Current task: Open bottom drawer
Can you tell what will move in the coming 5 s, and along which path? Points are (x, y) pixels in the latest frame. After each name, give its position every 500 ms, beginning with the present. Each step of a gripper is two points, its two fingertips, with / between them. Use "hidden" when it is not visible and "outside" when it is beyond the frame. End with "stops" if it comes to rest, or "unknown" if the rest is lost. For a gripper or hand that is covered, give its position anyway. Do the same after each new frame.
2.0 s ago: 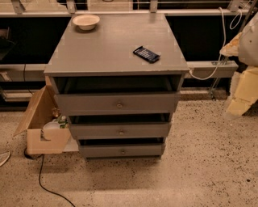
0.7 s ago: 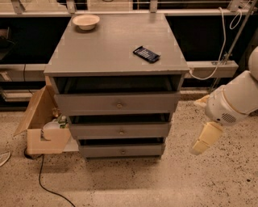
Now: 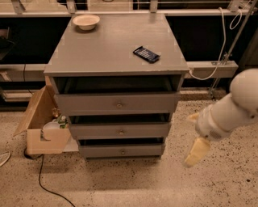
robot gripper: (187, 119)/(187, 165) (172, 136)/(170, 178) (158, 144)/(156, 184) (159, 142)/(156, 181) (159, 143)/(156, 181) (158, 144)/(157, 179) (152, 148)/(155, 178) (153, 147)/(155, 176) (152, 146)/(152, 175) (148, 145)/(149, 174) (144, 142)/(146, 171)

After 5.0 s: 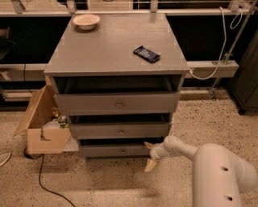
gray drawer with round knob: (121, 148) (121, 148) (121, 148) (121, 148) (121, 149) (121, 151) (121, 155) stops
robot gripper: (144, 142)/(146, 171) (141, 141)/(143, 169) (138, 140)/(141, 168) (137, 140)/(138, 165) (136, 142)/(136, 159) (135, 146)/(136, 156) (135, 153)/(136, 162) (135, 153)/(136, 162) (135, 153)/(137, 169) (133, 149)/(138, 176) (129, 153)/(135, 180)

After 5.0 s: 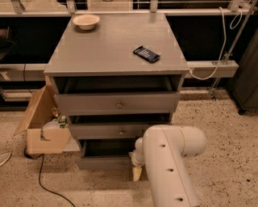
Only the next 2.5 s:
gray drawer with round knob: (121, 155) (121, 156) (122, 160) stops
robot gripper: (129, 153)/(135, 180) (130, 157)/(134, 176) (132, 164)/(134, 177) (133, 170)/(134, 179) stops

